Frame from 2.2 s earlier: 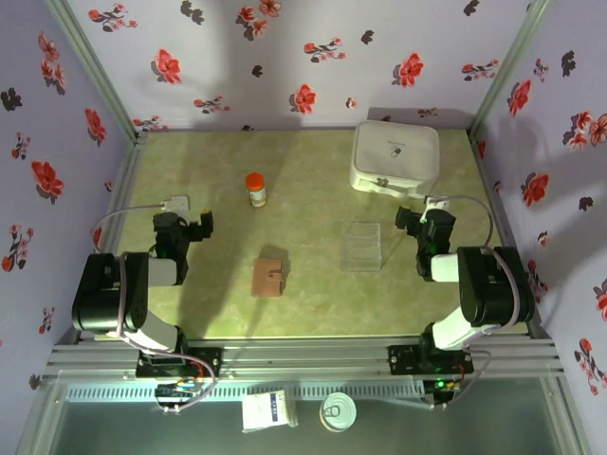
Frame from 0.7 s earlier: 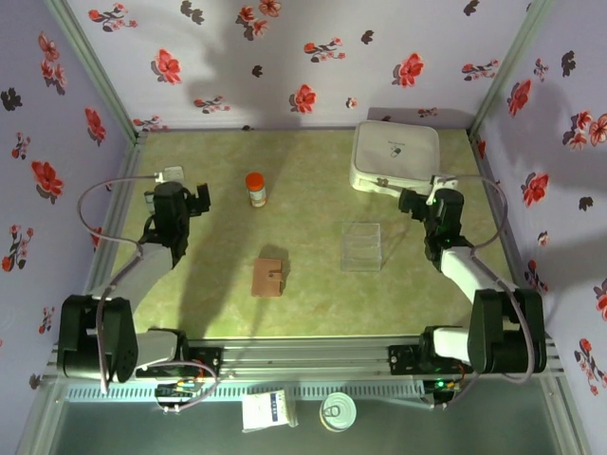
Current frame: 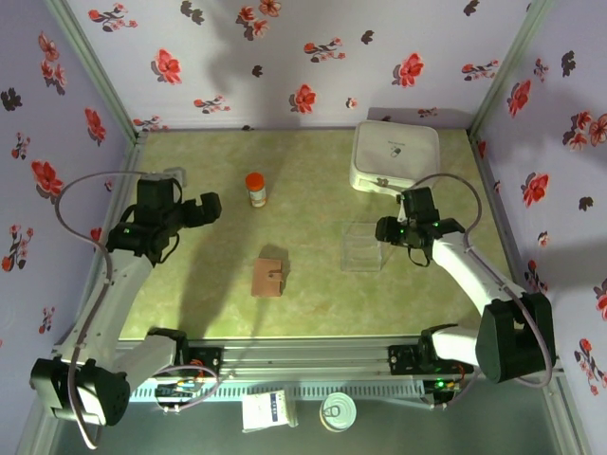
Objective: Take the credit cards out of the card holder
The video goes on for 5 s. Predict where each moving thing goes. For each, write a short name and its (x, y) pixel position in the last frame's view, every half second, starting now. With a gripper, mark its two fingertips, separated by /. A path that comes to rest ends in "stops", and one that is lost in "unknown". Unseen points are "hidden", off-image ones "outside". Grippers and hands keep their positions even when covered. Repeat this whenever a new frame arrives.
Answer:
clear acrylic card stand: (361, 246) (361, 246) (362, 244) (362, 242) (333, 211) (325, 205) (318, 199) stops
robot's left gripper: (176, 205)/(211, 199) (177, 213)/(213, 213) (178, 213)/(214, 213) (178, 213)/(214, 213) (178, 213)/(214, 213) (178, 213)/(214, 213) (178, 213)/(214, 213) (179, 214)/(215, 215) (215, 237)/(250, 240) (244, 264)/(277, 265) (252, 272)/(285, 274)
robot's right gripper: (379, 231)/(395, 234) (377, 243)/(385, 244) (375, 242)/(380, 243) (375, 241)/(376, 241) (347, 209)/(347, 209) (330, 191)/(330, 191) (328, 192)/(329, 192) (326, 187)/(331, 188) (335, 192)/(343, 193) (341, 210)/(352, 211) (339, 212)/(354, 214)

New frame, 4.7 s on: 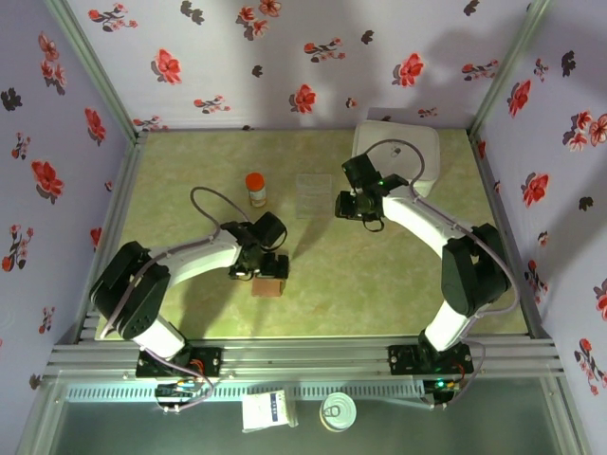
brown leather card holder: (267, 278) (268, 277) (272, 275) (275, 274) (271, 275) (276, 277) (280, 267) (289, 257) (302, 252) stops
robot's left gripper: (247, 269)/(280, 270) (252, 275)/(285, 276) (260, 267)/(287, 268) (261, 261)/(293, 264) (257, 270)/(287, 277) (262, 276)/(292, 284) (266, 272)/(289, 279) (278, 250)/(300, 252) (291, 252)/(316, 252) (289, 250)/(308, 248) (268, 245)/(276, 243)
robot's right gripper: (339, 212)/(354, 213) (339, 212)/(354, 214) (342, 211)/(358, 213) (346, 215)/(362, 217) (346, 216)/(362, 217) (346, 216)/(362, 217) (346, 216)/(362, 217) (346, 216)/(362, 217) (346, 219)/(362, 220) (340, 223)/(354, 224) (308, 244)/(319, 244)

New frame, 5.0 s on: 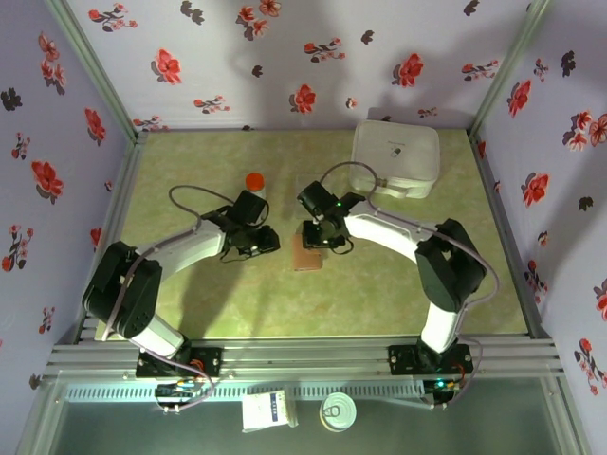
brown leather card holder: (306, 252) (306, 252) (306, 252) (306, 252) (306, 252) (306, 252) (306, 252) (306, 252) (311, 251) (309, 247) (293, 246)
robot's left gripper: (268, 245)/(275, 243) (265, 246)/(266, 246) (268, 245)/(268, 245) (278, 247)/(278, 247) (296, 248)/(296, 248) (296, 249)/(296, 249) (296, 249)/(296, 249) (296, 249)/(296, 249) (280, 231)/(281, 231) (270, 235)/(271, 235) (265, 236)/(266, 235)
robot's right gripper: (307, 244)/(319, 244) (300, 248)/(310, 248) (301, 252)/(311, 251) (304, 253)/(309, 253) (308, 251)/(310, 251) (323, 248)/(329, 248) (318, 251)/(323, 252) (319, 252)/(321, 253) (325, 250)/(326, 250) (322, 241)/(324, 241) (301, 235)/(302, 235)

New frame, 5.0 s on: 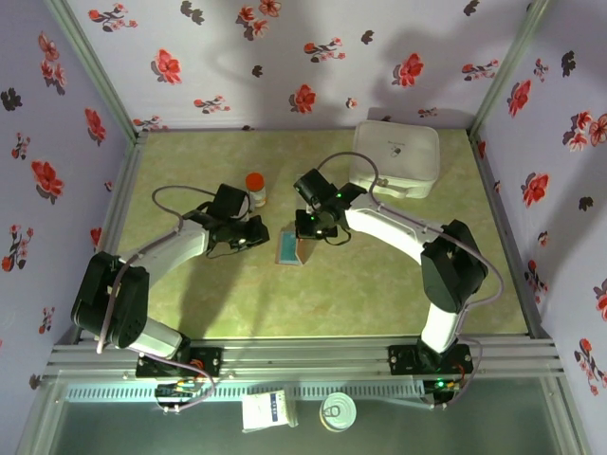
brown leather card holder: (293, 246) (301, 246) (307, 248) stops
robot's left gripper: (265, 236)/(266, 235) (277, 240)/(277, 240) (280, 245)/(280, 245) (274, 238)/(274, 238) (279, 244)/(279, 244) (279, 248)/(279, 248) stops
robot's right gripper: (301, 235)/(302, 235) (326, 241)/(328, 242) (335, 248)/(336, 248) (330, 246)/(332, 246) (330, 246)/(332, 247) (334, 250)/(337, 250) (344, 253)/(356, 252) (332, 232)/(346, 231) (312, 245)/(331, 243) (317, 248)/(341, 246) (318, 250)/(340, 249)

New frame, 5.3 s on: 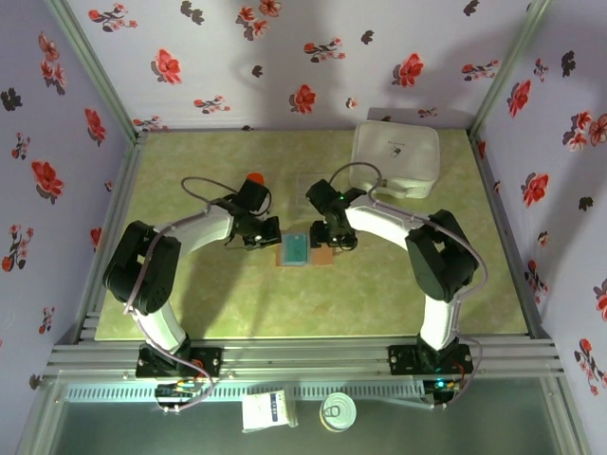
teal credit card: (296, 248) (296, 248) (296, 248) (296, 248) (299, 248) (300, 248) (302, 248) (305, 247) (307, 247) (320, 239) (321, 201)
robot's right gripper: (316, 245)/(337, 245) (305, 238)/(314, 240) (299, 245)/(304, 246) (300, 246)/(304, 247) (302, 244)/(307, 245) (307, 243)/(312, 245) (306, 245)/(311, 247) (303, 246)/(306, 247) (311, 244)/(311, 245) (322, 235)/(322, 235) (321, 197)/(322, 197)

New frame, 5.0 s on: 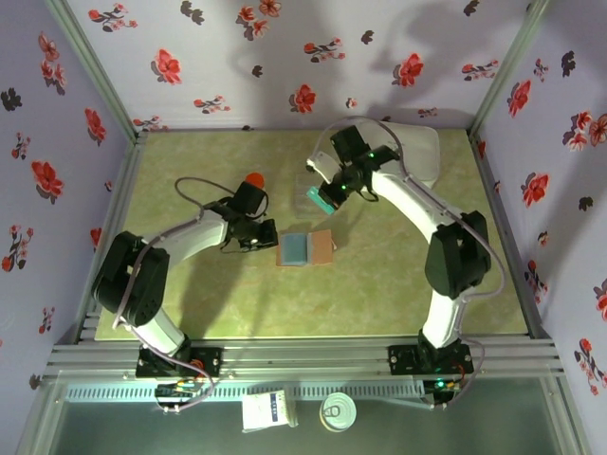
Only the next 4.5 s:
teal credit card: (321, 201) (318, 197) (318, 207) (318, 215) (318, 213) (318, 213) (318, 213) (318, 213) hidden (318, 213)
robot's left gripper: (273, 241)/(275, 240) (257, 248)/(258, 248) (254, 249)/(256, 249) (254, 250)/(256, 250) (256, 247)/(257, 247) (268, 245)/(269, 244) (273, 242)/(274, 242) (272, 244)/(273, 243) (276, 246)/(276, 246) (278, 249)/(278, 249)
robot's right gripper: (321, 197)/(322, 196) (314, 193)/(314, 193) (314, 203)/(314, 203) (314, 212)/(314, 211) (313, 200)/(314, 196) (310, 208)/(316, 204) (304, 220)/(320, 219) (306, 211)/(320, 210) (303, 211)/(315, 212) (291, 243)/(297, 244)

